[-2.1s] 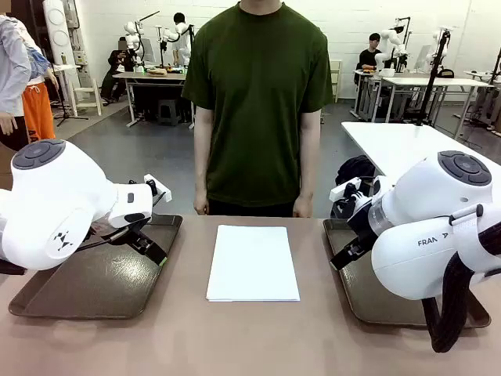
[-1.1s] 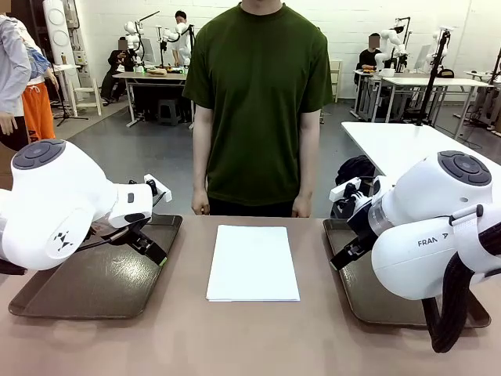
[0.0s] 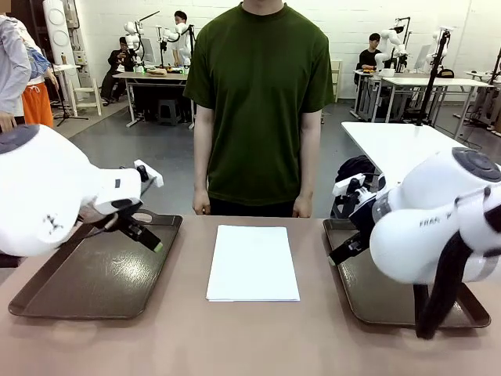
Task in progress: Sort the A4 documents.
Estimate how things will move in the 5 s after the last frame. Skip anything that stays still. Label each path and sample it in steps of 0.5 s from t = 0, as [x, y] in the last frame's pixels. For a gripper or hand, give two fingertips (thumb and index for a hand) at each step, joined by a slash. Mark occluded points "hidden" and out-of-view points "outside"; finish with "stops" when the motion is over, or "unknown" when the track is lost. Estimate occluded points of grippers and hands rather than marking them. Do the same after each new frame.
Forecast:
white A4 sheet: [253, 264] [253, 264] [253, 264] [253, 264] [253, 264] [252, 263] [249, 243] [244, 203] [242, 184] [243, 184] [248, 181]
hand on the left: [208, 213]/[202, 215] [208, 213]/[202, 215] [208, 213]/[202, 215] [214, 204]/[216, 213] [227, 220]/[211, 229] [231, 228]/[215, 232] [223, 214]/[214, 216] [217, 189]/[211, 193] [217, 178]/[210, 183] [218, 175]/[211, 180] [223, 174]/[216, 178]
hand on the right: [294, 216]/[300, 219] [294, 216]/[300, 219] [294, 216]/[300, 219] [290, 215]/[297, 219] [279, 211]/[286, 225] [274, 210]/[283, 227] [275, 202]/[283, 218] [275, 184]/[272, 197] [273, 178]/[266, 187] stops
robot's left gripper: [158, 247]/[134, 229] [116, 224]/[99, 211] [93, 223]/[79, 214] [80, 218]/[65, 212] stops
robot's right gripper: [359, 245]/[332, 260] [403, 222]/[382, 231] [437, 214]/[419, 220] [445, 203]/[427, 211] [434, 214]/[420, 224] stops

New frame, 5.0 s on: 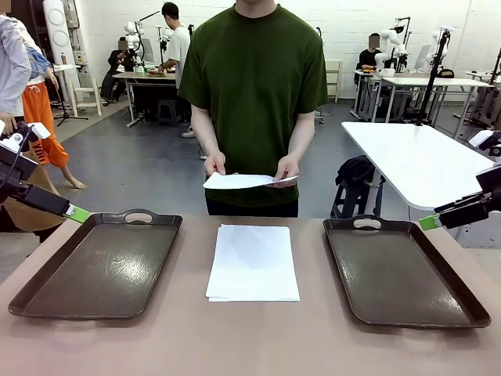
white A4 sheet: [248, 181] [250, 181] [253, 185] [257, 185] [262, 186] [256, 188] [253, 187] [250, 185] [247, 183] [245, 182] [242, 183]
hand on the left: [223, 174]/[216, 178] [197, 181]/[184, 192] [157, 193]/[137, 215] [159, 188]/[139, 208] [167, 187]/[146, 207] [167, 188]/[150, 205] stops
hand on the right: [275, 179]/[268, 185] [275, 181]/[272, 185] [275, 182]/[280, 186] [280, 181]/[286, 185] [285, 182]/[292, 186] [282, 181]/[289, 186] [279, 180]/[287, 185] [277, 179]/[286, 183] [276, 178]/[284, 182] stops
robot's left gripper: [84, 218]/[68, 212] [84, 218]/[68, 212] [84, 218]/[68, 212] [84, 218]/[68, 212] [102, 209]/[86, 213] [159, 186]/[143, 204] [200, 173]/[184, 197] [230, 179]/[215, 203] [227, 167]/[215, 194] [229, 165]/[224, 189] [230, 169]/[228, 178]

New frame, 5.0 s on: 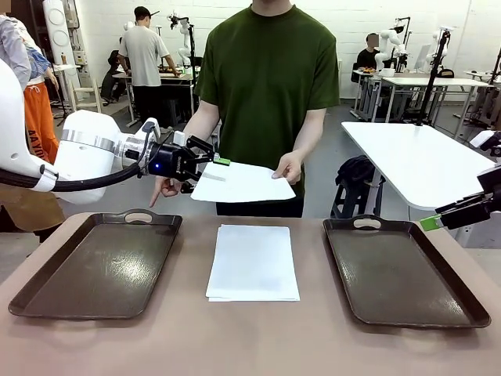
white A4 sheet: [242, 183] [242, 178] [244, 181] [238, 184] [235, 184] [219, 196] [190, 215] [147, 240] [127, 243] [117, 247] [113, 253]
hand on the right: [273, 177]/[282, 180] [273, 175]/[282, 179] [278, 178]/[282, 185] [285, 199]/[289, 204] [296, 213]/[302, 216] stops
robot's left gripper: [230, 169]/[228, 178] [228, 171]/[227, 176] [228, 173]/[228, 174] [227, 173]/[227, 173] [227, 173]/[227, 174] [226, 174]/[226, 174] [186, 196]/[186, 196] [145, 220]/[145, 220] [118, 228]/[117, 229] [109, 232]/[109, 232] [106, 232]/[98, 239]

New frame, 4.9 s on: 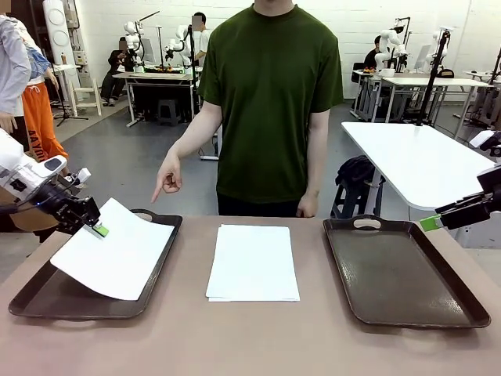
hand on the left: [171, 185]/[152, 202] [170, 184]/[152, 201] [170, 184]/[152, 201] [188, 194]/[175, 205] [206, 203]/[198, 209] [217, 209]/[212, 211] [218, 208]/[213, 211] [218, 208]/[213, 211] [217, 208]/[212, 211] [217, 209]/[212, 212] [221, 214]/[214, 216]
robot's left gripper: [107, 233]/[100, 239] [103, 230]/[87, 239] [99, 225]/[77, 236] [97, 222]/[71, 234] [98, 223]/[73, 235] [98, 223]/[73, 235] [99, 221]/[74, 233] [112, 149]/[95, 159] [120, 155]/[111, 157] [155, 175]/[143, 169] [147, 182]/[138, 179]

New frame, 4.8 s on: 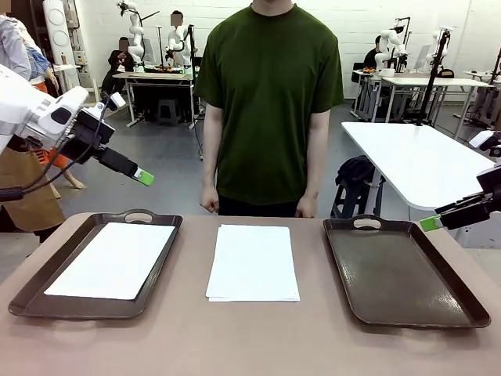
white A4 sheet: [254, 263] [253, 263] [252, 257] [246, 225] [245, 195] [253, 185] [255, 183] [255, 181] [255, 181] [255, 184] [256, 185]
hand on the left: [217, 210]/[212, 212] [227, 221]/[216, 223] [233, 225]/[217, 226] [219, 198]/[209, 201] [208, 176]/[207, 181] [212, 172]/[218, 180] [217, 170]/[222, 177] [223, 169]/[220, 174] [183, 183]/[170, 191] [149, 192]/[130, 209] [150, 188]/[130, 206]
hand on the right: [297, 215]/[303, 218] [280, 215]/[292, 226] [266, 212]/[282, 227] [264, 193]/[276, 204] [262, 179]/[272, 185] [266, 178]/[277, 183] [273, 176]/[282, 181] [278, 177]/[288, 180] stops

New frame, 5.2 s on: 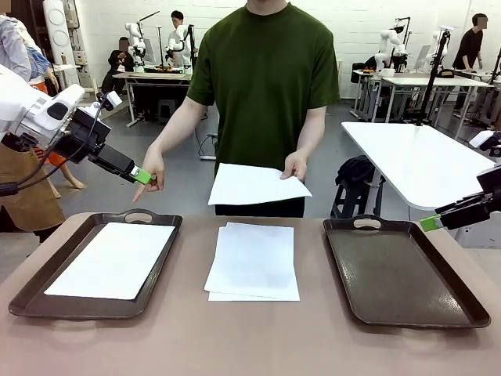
white A4 sheet: [257, 185] [249, 184] [248, 183] [247, 181] [247, 180] [246, 179] [246, 181] [245, 183] [244, 186] [237, 192] [230, 190]
hand on the right: [282, 178]/[292, 181] [278, 179]/[288, 182] [275, 177]/[285, 180] [275, 176]/[285, 179] [274, 175]/[285, 178] [274, 174]/[285, 178] [275, 173]/[285, 177] [275, 173]/[285, 177] [278, 174]/[284, 180] [285, 193]/[286, 198] [287, 211]/[293, 215]
robot's left gripper: [148, 181]/[138, 179] [165, 172]/[155, 178] [195, 177]/[183, 197] [216, 167]/[207, 194] [228, 166]/[220, 195] [229, 170]/[224, 189] [230, 175]/[229, 178] stops

